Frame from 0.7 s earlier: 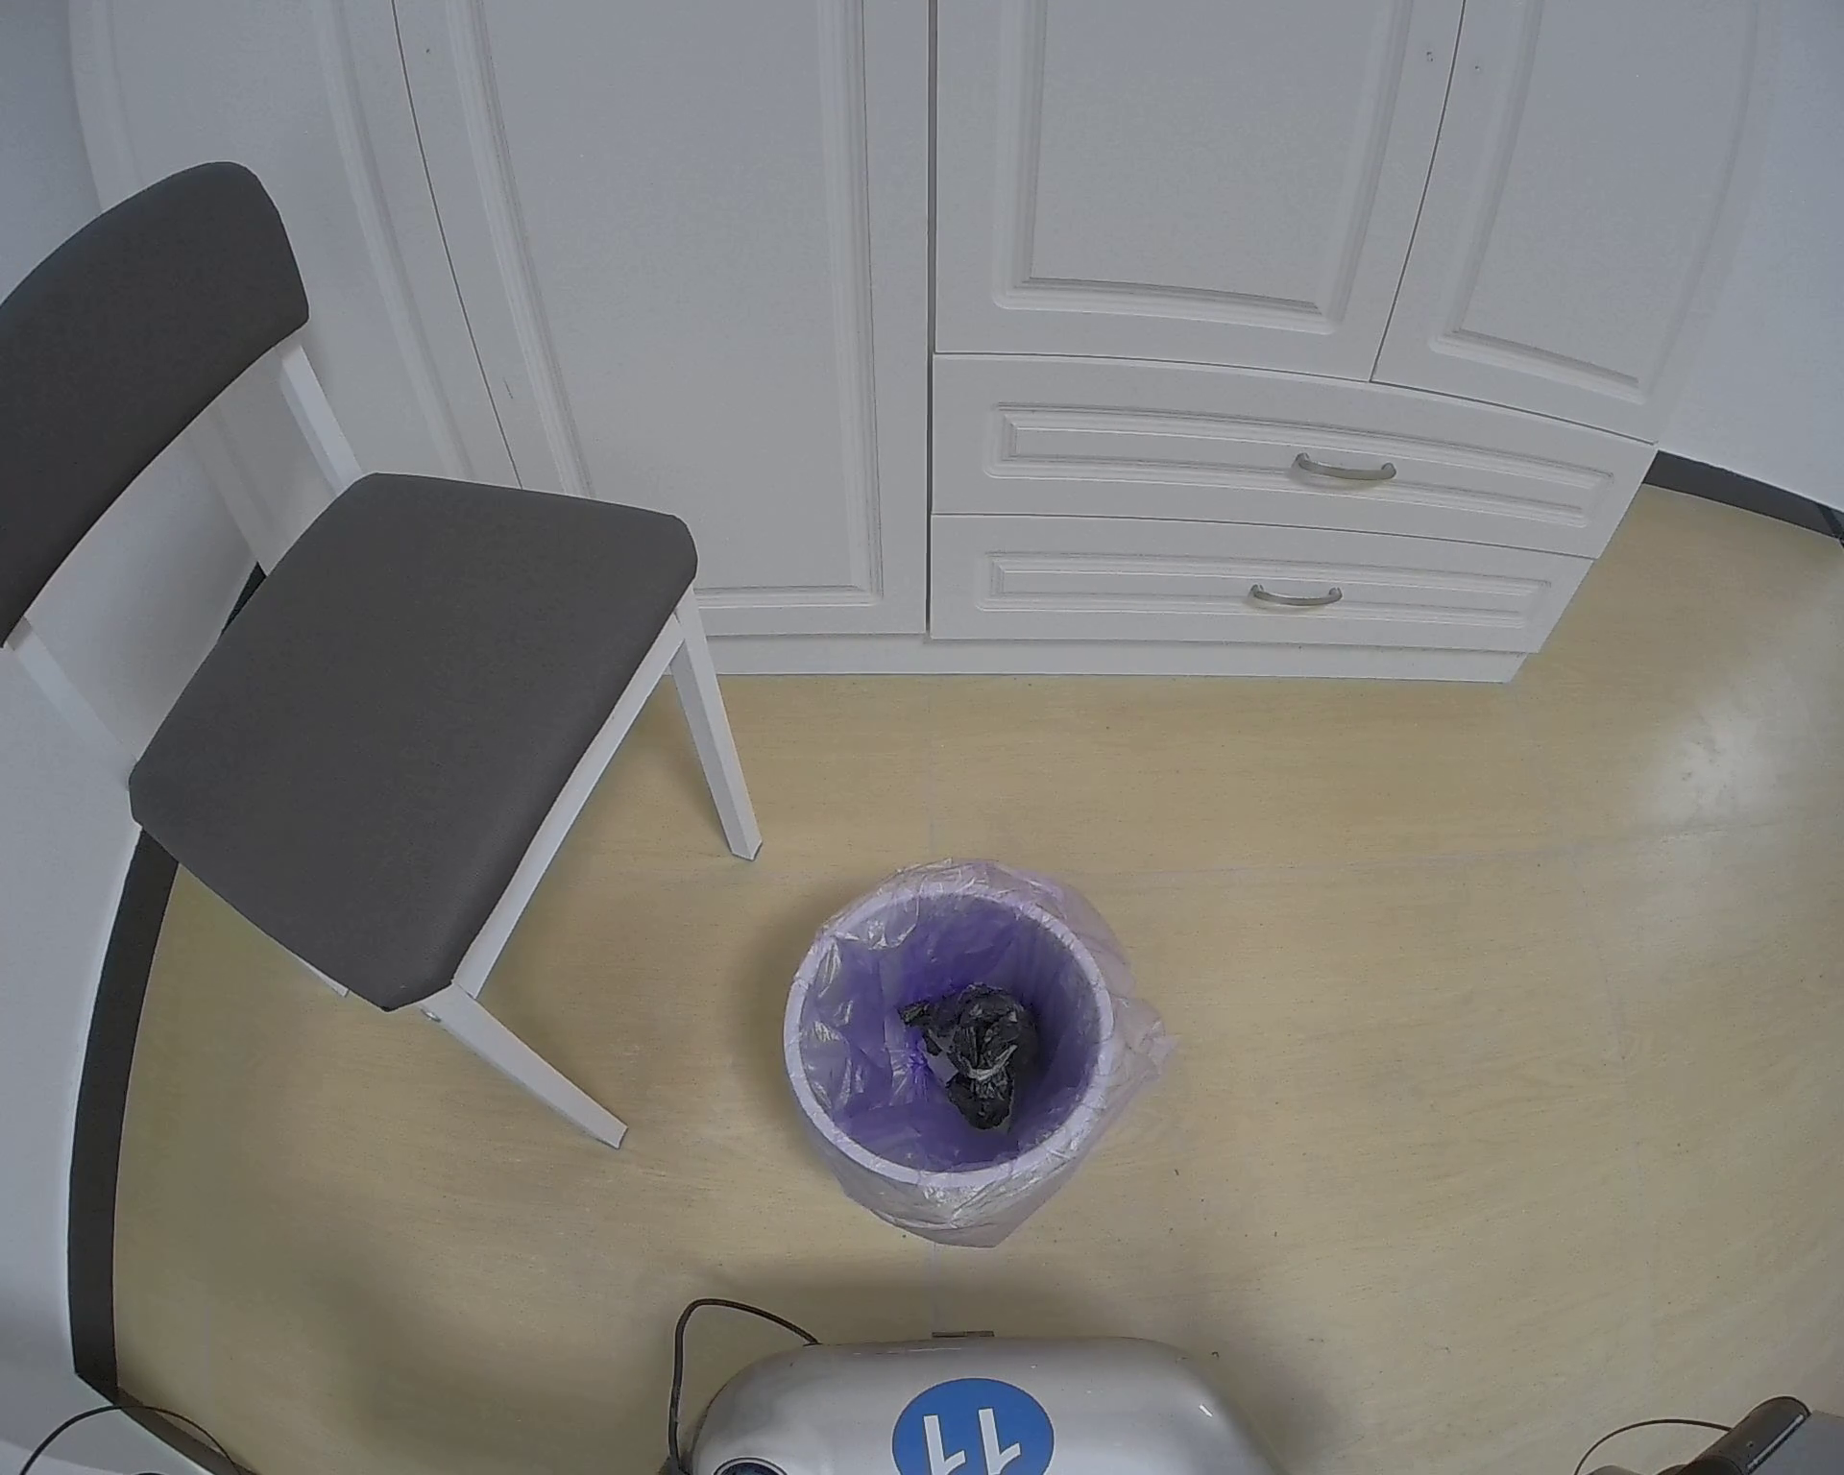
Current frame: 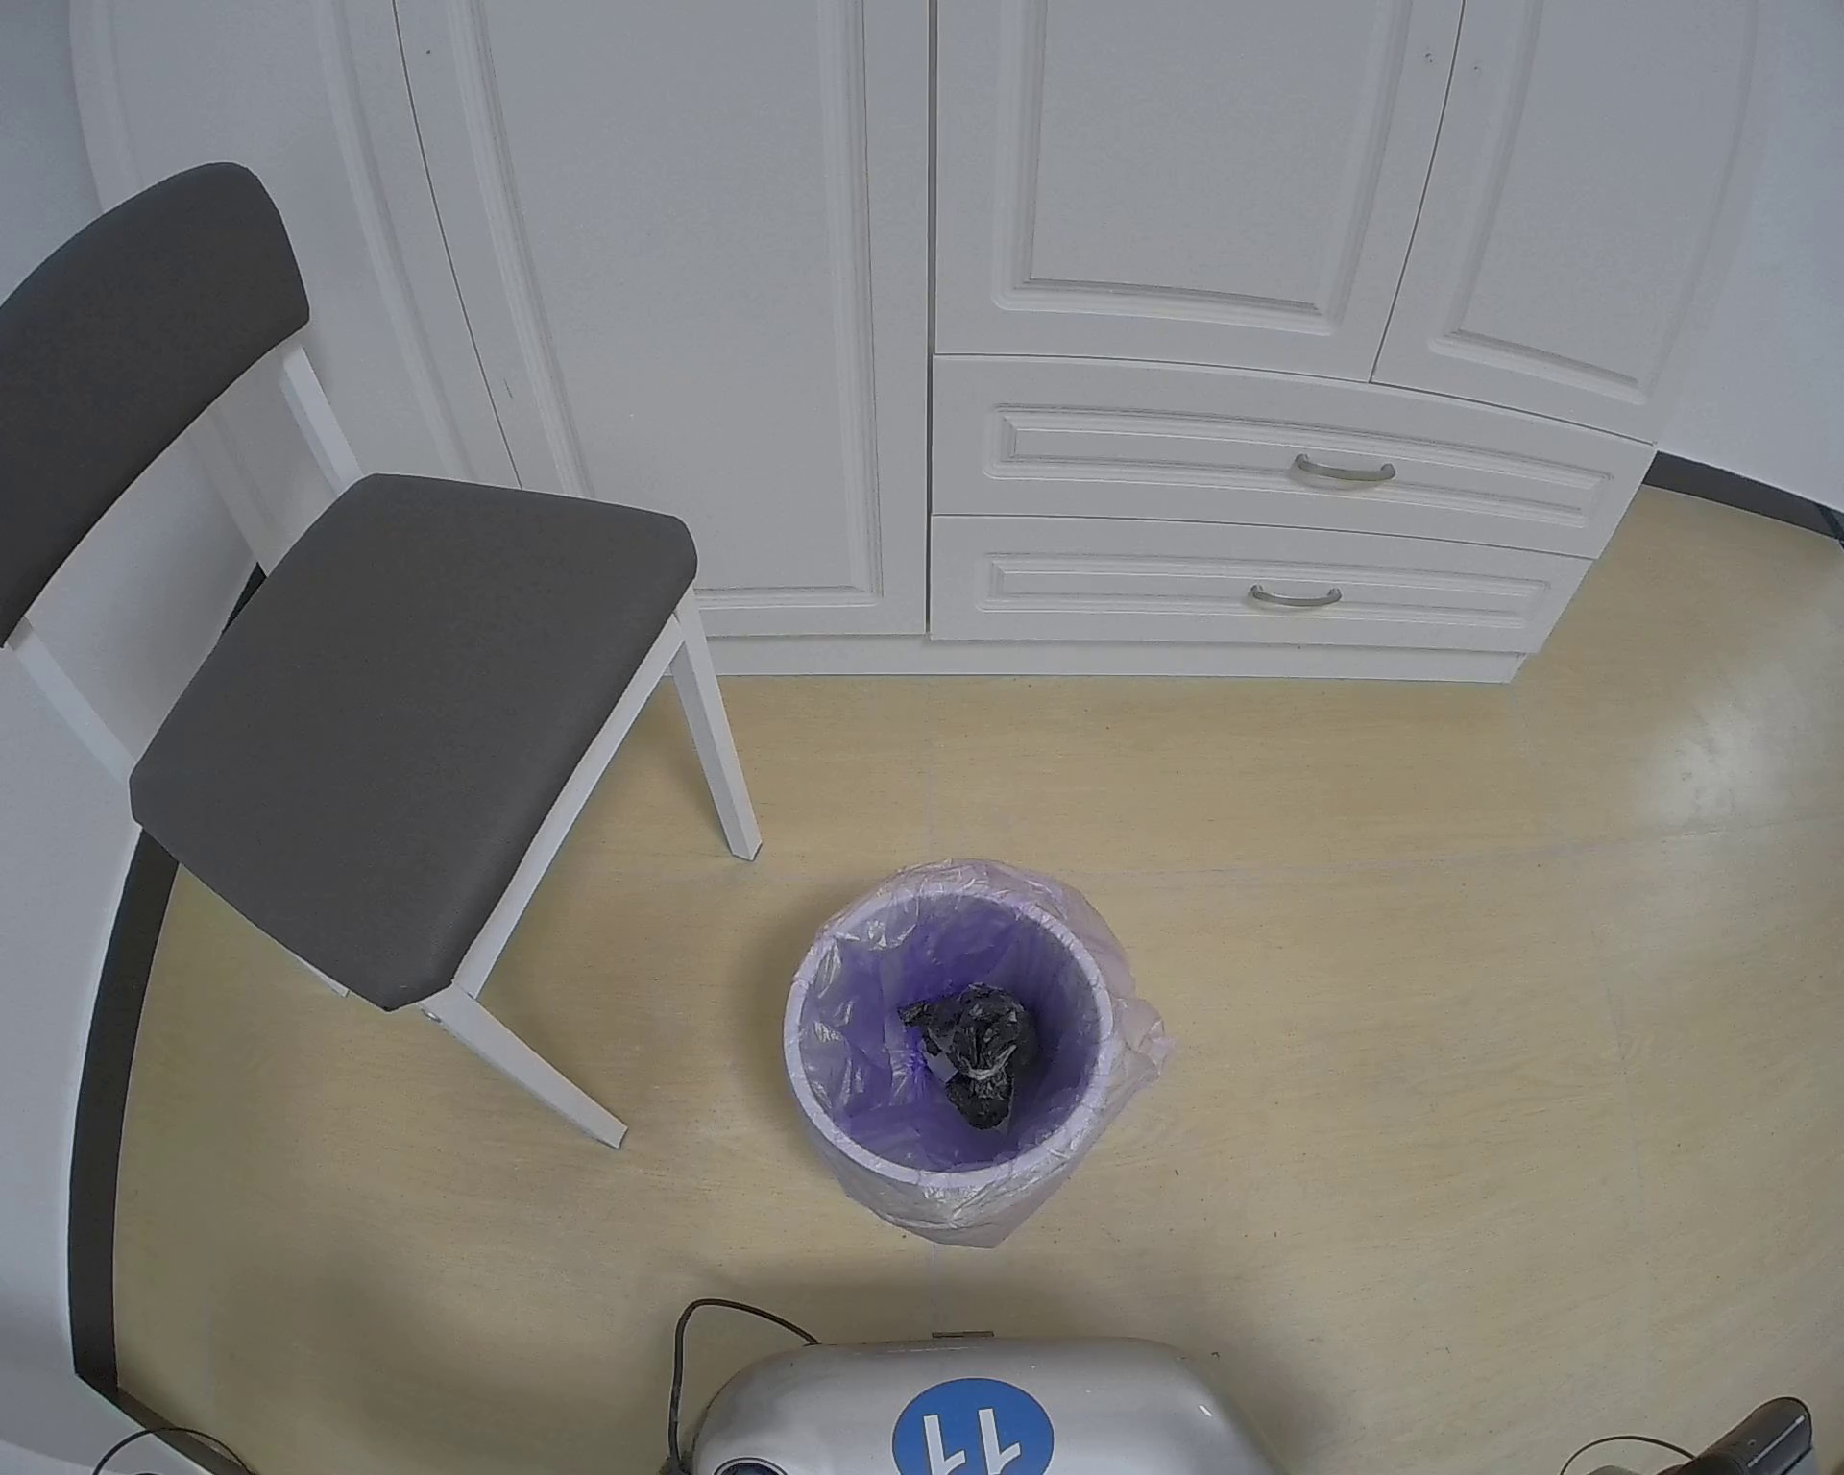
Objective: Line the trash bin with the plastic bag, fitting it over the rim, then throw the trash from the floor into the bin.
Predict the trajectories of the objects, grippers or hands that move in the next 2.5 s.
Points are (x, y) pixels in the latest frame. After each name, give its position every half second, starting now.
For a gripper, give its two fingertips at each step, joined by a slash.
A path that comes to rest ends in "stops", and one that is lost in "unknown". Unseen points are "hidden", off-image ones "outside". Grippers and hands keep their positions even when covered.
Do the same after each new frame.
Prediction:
robot's left gripper: outside outside outside (24, 1214)/(139, 1248) (75, 1239)/(205, 1301) (75, 1240)/(206, 1301)
robot's right gripper: outside outside outside outside (1810, 1165)/outside (1700, 1273)/(1803, 1200)

